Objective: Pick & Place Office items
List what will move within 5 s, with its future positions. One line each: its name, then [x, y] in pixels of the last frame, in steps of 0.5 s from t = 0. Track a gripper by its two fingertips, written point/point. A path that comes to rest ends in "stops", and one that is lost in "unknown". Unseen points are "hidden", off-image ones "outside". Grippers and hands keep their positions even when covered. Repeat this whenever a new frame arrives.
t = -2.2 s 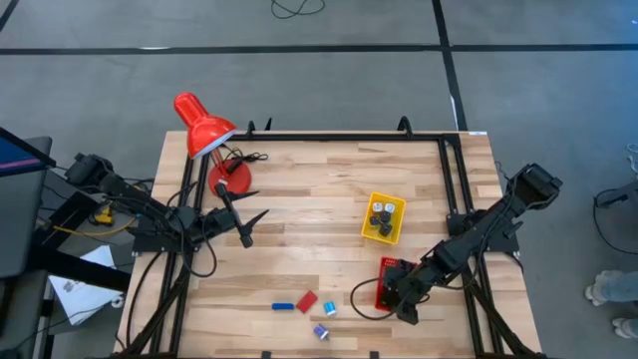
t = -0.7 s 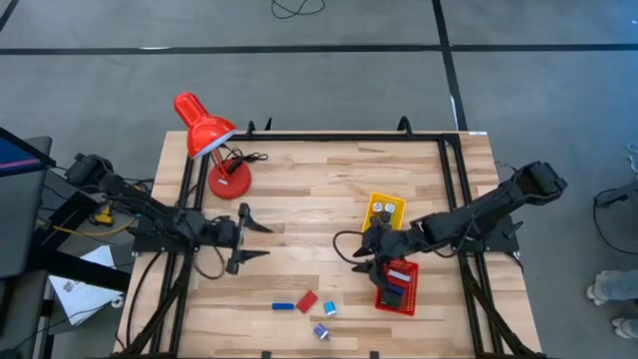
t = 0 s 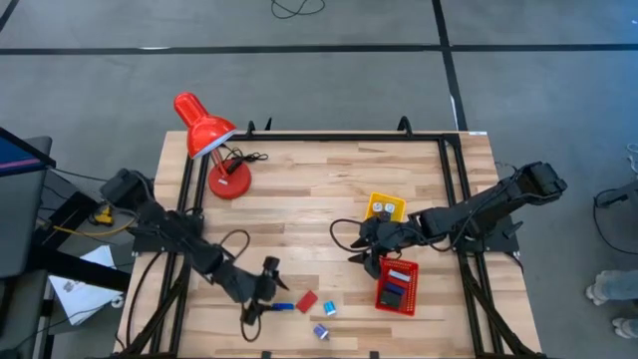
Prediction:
blue rectangular box: [283, 306] [282, 306] [282, 303] [300, 271] [314, 254] [315, 256] [316, 257] [338, 267] [367, 280] [384, 289] [392, 294]
robot's left gripper: [289, 291]/[281, 309] [284, 292]/[278, 309] [281, 296]/[278, 303] [296, 267]/[295, 269] [311, 250]/[310, 252] [313, 250]/[312, 251] [313, 251]/[313, 252] [312, 255]/[312, 258] [292, 228]/[294, 249] [284, 211]/[288, 232] [284, 209]/[289, 229]
robot's right gripper: [349, 259]/[351, 247] [350, 262]/[352, 250] [350, 262]/[352, 250] [338, 257]/[341, 249] [332, 242]/[336, 231] [322, 253]/[323, 243] [314, 266]/[313, 259] [314, 265]/[314, 264] [353, 276]/[354, 274] [392, 297]/[393, 295] [395, 299]/[397, 297]

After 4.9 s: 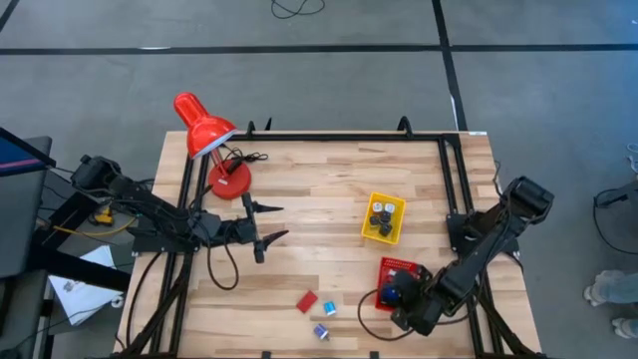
robot's left gripper: [284, 209]/[289, 229] [284, 209]/[289, 230] [284, 209]/[289, 230] [284, 210]/[288, 231] [284, 210]/[288, 231] [284, 210]/[288, 231] [284, 210]/[288, 231] [289, 229]/[287, 250] [301, 263]/[295, 283] [308, 283]/[301, 303] [310, 293]/[306, 314]
robot's right gripper: [394, 299]/[395, 297] [398, 294]/[399, 292] [395, 291]/[396, 288] [394, 301]/[395, 298] [395, 295]/[396, 292] [397, 293]/[398, 290] [397, 296]/[399, 290] [391, 290]/[396, 278] [376, 266]/[384, 252] [368, 254]/[378, 242] [368, 257]/[377, 244]

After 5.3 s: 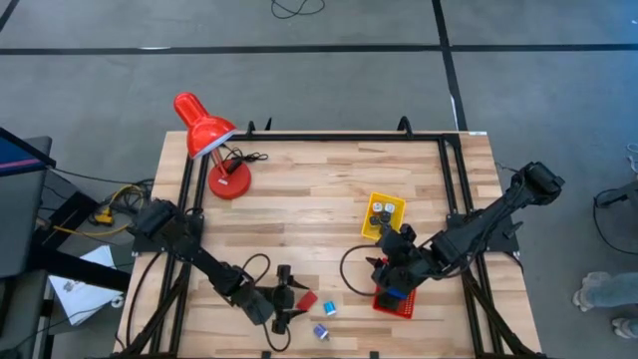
red rectangular box: [307, 301] [305, 303] [306, 304] [308, 306] [309, 285] [316, 260] [318, 255] [318, 258] [322, 258] [343, 270] [380, 295]
robot's left gripper: [309, 291]/[307, 311] [308, 293]/[307, 313] [301, 290]/[299, 309] [303, 295]/[300, 305] [304, 279]/[302, 289] [309, 258]/[311, 267] [311, 253]/[312, 262] [310, 255]/[312, 263] [312, 255]/[313, 265] [314, 248]/[311, 267] [316, 240]/[314, 260]
robot's right gripper: [367, 258]/[376, 245] [367, 259]/[375, 246] [366, 259]/[375, 246] [363, 262]/[371, 249] [351, 267]/[356, 249] [330, 273]/[331, 259] [320, 264]/[320, 252] [319, 261]/[318, 258] [322, 260]/[322, 257] [335, 269]/[335, 266] [381, 304]/[382, 301]

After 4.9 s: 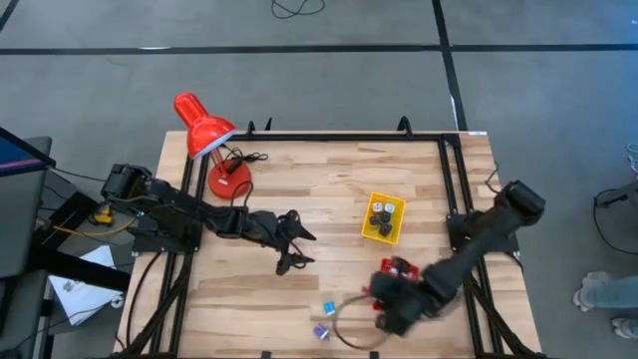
red rectangular box: [375, 292] [403, 305] [392, 301] stops
robot's left gripper: [316, 241]/[314, 261] [318, 239]/[315, 260] [318, 239]/[315, 260] [317, 240]/[314, 260] [317, 240]/[314, 260] [317, 240]/[314, 260] [317, 240]/[314, 260] [317, 240]/[314, 260] [315, 244]/[311, 265] [305, 264]/[296, 285] [301, 262]/[292, 282]
robot's right gripper: [372, 292]/[372, 289] [401, 306]/[402, 304] [391, 305]/[393, 302] [393, 307]/[395, 304] [397, 297]/[398, 295] [392, 303]/[393, 300] [391, 302]/[393, 298] [393, 300]/[397, 293] [373, 290]/[383, 272] [340, 284]/[351, 268] [331, 300]/[344, 283]

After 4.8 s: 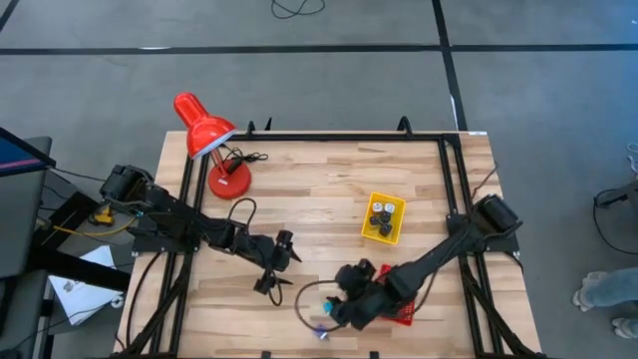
light blue charger plug: [330, 308] [330, 308] [329, 309] [329, 309] [332, 303] [331, 284] [328, 270] [324, 256] [310, 262] [306, 264] [303, 268]
robot's left gripper: [301, 263]/[292, 283] [298, 262]/[290, 282] [298, 262]/[291, 282] [299, 262]/[291, 282] [301, 262]/[293, 282] [311, 264]/[305, 282] [308, 257]/[304, 273] [312, 243]/[310, 260] [316, 254]/[311, 271] [314, 263]/[312, 271] [313, 266]/[310, 275]
robot's right gripper: [329, 298]/[340, 281] [327, 313]/[341, 297] [323, 314]/[337, 299] [326, 315]/[337, 302] [333, 308]/[338, 301] [335, 288]/[339, 280] [330, 273]/[332, 265] [325, 265]/[325, 259] [310, 269]/[310, 263] [309, 272]/[308, 266] [310, 275]/[309, 265]

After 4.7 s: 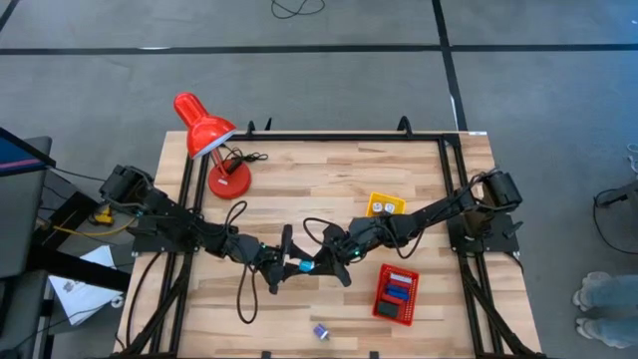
light blue charger plug: [306, 265] [302, 270] [293, 260] [291, 252] [291, 246] [292, 247] [294, 249] [310, 252] hidden hidden hidden
robot's left gripper: [314, 263]/[311, 272] [312, 267]/[309, 275] [302, 258]/[300, 268] [299, 252]/[297, 260] [300, 247]/[298, 254] [300, 247]/[298, 254] [300, 248]/[297, 255] [302, 242]/[298, 259] [304, 232]/[300, 257] stops
robot's right gripper: [308, 272]/[308, 265] [313, 281]/[309, 268] [320, 255]/[320, 236] [310, 265]/[310, 245] [302, 265]/[301, 245] [290, 259]/[290, 243] [290, 257]/[290, 248] [304, 258]/[303, 248] [355, 235]/[358, 226] [375, 229]/[380, 222] [373, 231]/[378, 224]

